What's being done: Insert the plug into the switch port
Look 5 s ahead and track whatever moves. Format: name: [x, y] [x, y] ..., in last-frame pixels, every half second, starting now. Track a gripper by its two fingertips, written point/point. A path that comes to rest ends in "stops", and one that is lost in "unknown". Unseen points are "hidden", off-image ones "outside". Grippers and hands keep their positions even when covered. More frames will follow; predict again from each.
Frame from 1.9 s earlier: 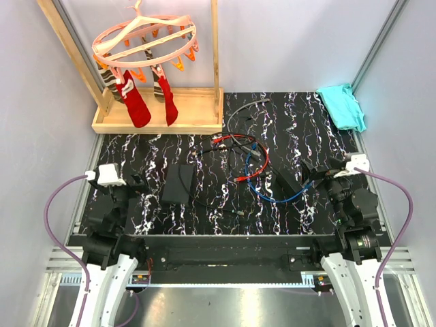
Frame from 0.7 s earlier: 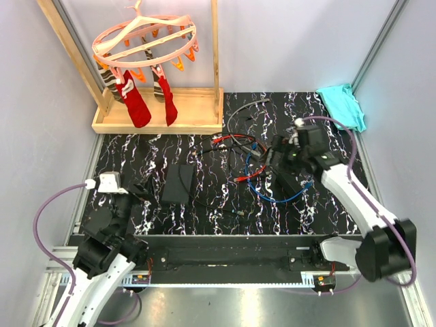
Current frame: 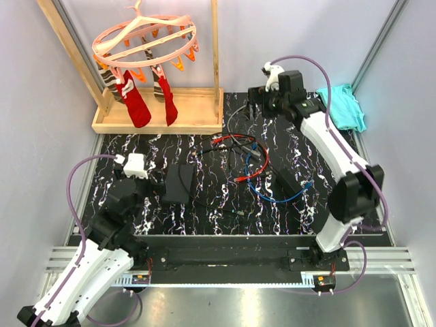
black cable: [210, 170] [208, 180] [208, 182] [208, 180] [208, 178] [208, 178] [207, 182] [209, 195] [214, 214] [208, 237] [208, 239]
left gripper: [163, 178]/[162, 193] [171, 166]/[171, 184] [176, 158]/[177, 177] [173, 159]/[175, 177] [168, 162]/[170, 181] [165, 164]/[167, 184] [163, 167]/[166, 188] [166, 164]/[168, 184] [171, 160]/[174, 181] [169, 166]/[172, 185] [168, 171]/[170, 191]
right gripper: [248, 116]/[258, 117] [241, 154]/[250, 164] [236, 162]/[245, 176] [225, 150]/[235, 163] [210, 149]/[221, 159] [200, 154]/[209, 161] [202, 158]/[208, 162] [213, 170]/[217, 172] [224, 188]/[228, 190] stops

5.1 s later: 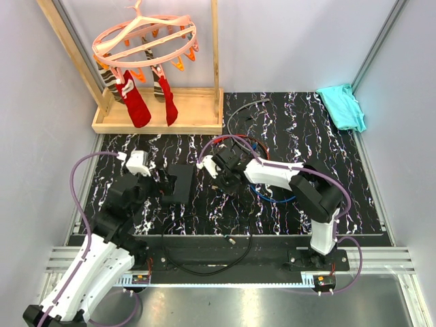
left gripper: [168, 172]/[170, 192] [184, 173]/[180, 191] [198, 174]/[188, 189] [202, 175]/[189, 189] [199, 175]/[187, 187] [197, 175]/[186, 186] [196, 176]/[185, 186] [196, 176]/[185, 186] [196, 176]/[185, 187] [189, 170]/[181, 181] [187, 165]/[178, 177]
right gripper: [222, 190]/[226, 192] [219, 187]/[222, 189] [215, 184]/[218, 187] [212, 183]/[215, 186] [210, 179]/[213, 183] [207, 178]/[211, 182] [205, 178]/[208, 181] [203, 178]/[207, 182] [203, 179]/[206, 182] [203, 185]/[206, 188] [204, 192]/[208, 194]

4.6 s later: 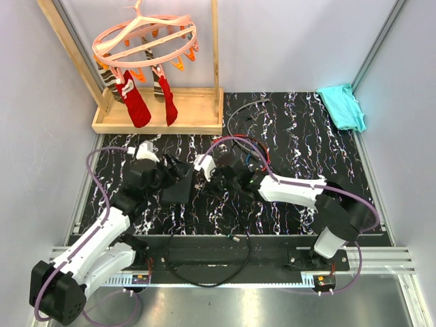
black network switch: [178, 184] [181, 185] [184, 186] [188, 188] stops
black cable: [209, 245] [210, 247] [211, 249] [210, 254] [206, 257] [201, 256] stops
left gripper: [187, 167]/[179, 178] [187, 164]/[177, 176] [188, 161]/[177, 174] [191, 165]/[179, 177] [186, 169]/[173, 183] [184, 172]/[170, 187] stops
right gripper: [203, 188]/[206, 191] [205, 193]/[208, 196] [207, 199]/[210, 201] [208, 206]/[211, 209] [203, 211]/[207, 213] [199, 210]/[202, 213] stops

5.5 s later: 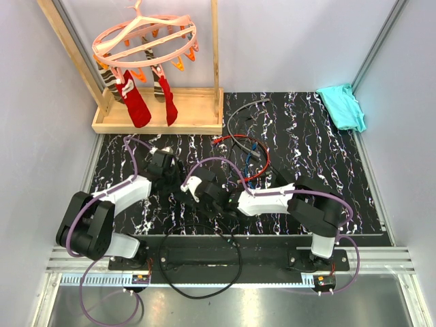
left gripper: [187, 176]/[174, 191] [189, 177]/[177, 193] [190, 176]/[177, 191] [184, 169]/[174, 184] [171, 158]/[167, 175] [168, 163]/[165, 182] stops
right gripper: [202, 211]/[206, 213] [205, 212]/[208, 214] [206, 210]/[210, 212] [212, 196]/[217, 200] [229, 169]/[239, 178] [233, 173]/[242, 179] [234, 175]/[243, 180] [237, 178]/[244, 182] [240, 177]/[244, 181] [240, 175]/[243, 178] [226, 166]/[230, 169]

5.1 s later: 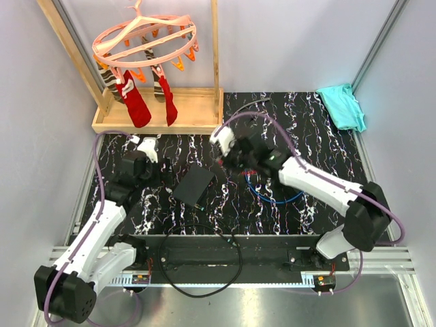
red cable: [248, 155] [236, 178] [234, 181] [233, 181] stops
grey cable: [242, 125] [236, 132] stops
left gripper: [170, 165]/[168, 184] [178, 162]/[174, 180] [185, 162]/[177, 176] [185, 166]/[172, 181] [186, 167]/[172, 183] [186, 167]/[172, 183] [187, 168]/[172, 183] [187, 168]/[172, 183] [187, 168]/[172, 183] [186, 169]/[171, 186] [185, 170]/[170, 187]
right gripper: [225, 165]/[229, 168] [209, 199]/[213, 202] [210, 206]/[214, 208] [207, 204]/[211, 206] [206, 204]/[210, 206] [206, 204]/[210, 206] [205, 204]/[210, 206] [204, 203]/[208, 205] [204, 203]/[208, 205] [204, 203]/[208, 205] [200, 202]/[205, 205]

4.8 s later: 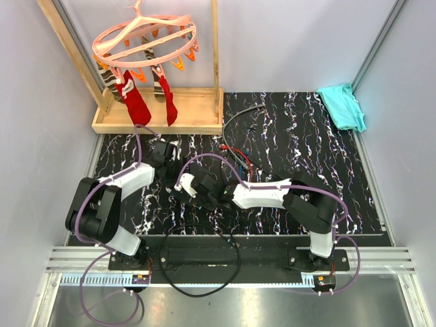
red cable: [232, 180] [230, 180] [229, 181] [228, 183] [228, 183] [228, 183] [230, 174] [233, 171] stops
grey cable: [236, 132] [236, 132] [236, 132] [236, 132] [236, 132] [236, 133] [244, 113] [282, 79] [263, 137] [247, 159] [245, 164]
left gripper: [185, 170]/[170, 187] [184, 170]/[169, 187] [180, 167]/[170, 183] [177, 163]/[171, 180] [174, 166]/[169, 183] [174, 168]/[169, 184] [174, 168]/[169, 184] [178, 168]/[173, 184] [185, 170]/[178, 183] [201, 170]/[189, 179] [213, 165]/[201, 173]
right gripper: [203, 202]/[207, 204] [198, 199]/[205, 203] [205, 180]/[213, 188] [213, 159]/[223, 171] [224, 152]/[234, 161] [229, 155]/[235, 159] [238, 133]/[243, 135] [267, 112]/[271, 114] [257, 158]/[261, 160] [246, 177]/[250, 179] [244, 182]/[248, 185]

